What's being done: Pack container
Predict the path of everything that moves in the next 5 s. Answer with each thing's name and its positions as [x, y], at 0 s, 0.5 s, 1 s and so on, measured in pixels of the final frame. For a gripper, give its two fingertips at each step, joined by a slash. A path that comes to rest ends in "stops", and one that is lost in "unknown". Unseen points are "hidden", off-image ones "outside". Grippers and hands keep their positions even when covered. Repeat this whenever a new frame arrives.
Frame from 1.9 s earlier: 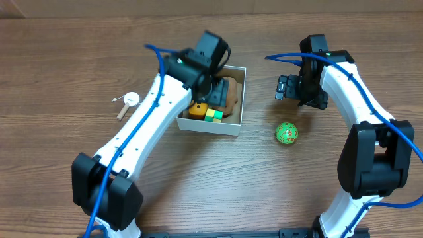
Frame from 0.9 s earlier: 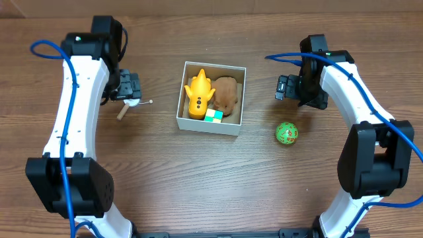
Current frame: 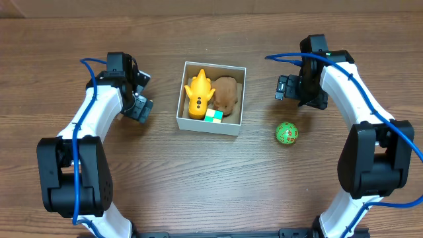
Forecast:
white rattle drum with wooden handle: [130, 104] [130, 104] [131, 104] [131, 104] [131, 104] [132, 104] [132, 104] [130, 98] [137, 79] [173, 67] [205, 68]
robot's left gripper: [116, 100]/[143, 113] [119, 109]/[143, 120] [125, 115]/[139, 121] [127, 114]/[136, 116] [127, 116]/[136, 115] [126, 118]/[137, 114] [129, 117]/[136, 115] [129, 110]/[131, 109] [134, 90]/[136, 89] [174, 79]/[176, 79] [203, 80]/[204, 80]

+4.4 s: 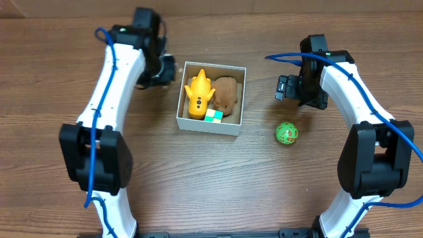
white rattle drum with wooden handle: [165, 68] [204, 65] [207, 79] [208, 84] stops
robot's left gripper: [165, 82]/[167, 82] [200, 79]/[201, 79] [199, 80]/[207, 81] [187, 70]/[214, 71] [99, 63]/[133, 53] [83, 69]/[117, 56] stops
robot's right gripper: [280, 97]/[310, 103] [280, 97]/[310, 103] [280, 97]/[310, 103] [280, 97]/[310, 103] [280, 97]/[310, 103] [280, 97]/[310, 103] [279, 90]/[309, 96] [285, 113]/[315, 118] [290, 107]/[324, 114] [276, 134]/[306, 139] [276, 125]/[306, 128]

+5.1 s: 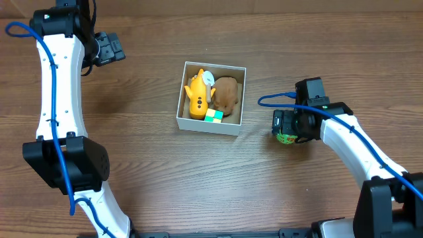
green ball with red markings: [287, 133] [288, 134] [292, 124] hidden hidden hidden hidden [217, 112] hidden hidden hidden
robot's right gripper: [276, 126]/[306, 128] [284, 130]/[295, 131] [287, 105]/[299, 105] [223, 104]/[234, 99] [217, 113]/[227, 108] [212, 109]/[222, 103] [194, 101]/[207, 93] [183, 102]/[212, 85] [210, 107]/[213, 105] [216, 110]/[219, 109] [203, 102]/[210, 98]

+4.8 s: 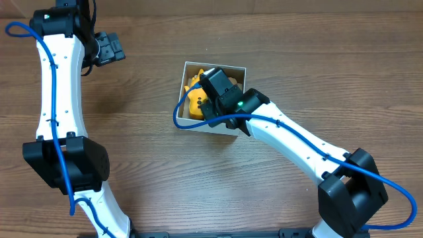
robot's right gripper: [213, 108]/[216, 106] [204, 103]/[210, 100] [225, 118]/[229, 116] [224, 114]/[227, 113] [231, 106]/[235, 105] [231, 110]/[234, 109] [225, 96]/[231, 94] [266, 50]/[305, 50] [281, 45]/[320, 48] [281, 45]/[320, 48] [284, 34]/[324, 39]

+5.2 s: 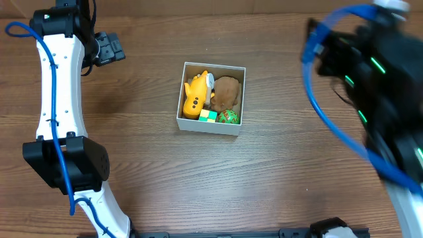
robot's left gripper: [83, 69]/[117, 56] [83, 69]/[117, 56] [83, 69]/[117, 56] [83, 69]/[117, 56] [83, 69]/[117, 56] [83, 69]/[117, 56] [83, 69]/[117, 56] [83, 69]/[117, 56] [83, 69]/[117, 56] [22, 60]/[71, 39] outside/[34, 187]
robot's right gripper: [312, 22]/[358, 28] [351, 111]/[391, 112] [330, 120]/[366, 124] [324, 124]/[359, 127] [314, 128]/[347, 131] [306, 134]/[339, 136] stops

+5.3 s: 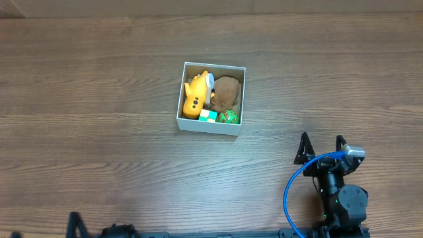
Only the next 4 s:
robot's left gripper: [18, 227]/[71, 208] [60, 155]/[98, 140] [83, 141]/[116, 129] [94, 145]/[127, 135] [94, 145]/[129, 138] stops

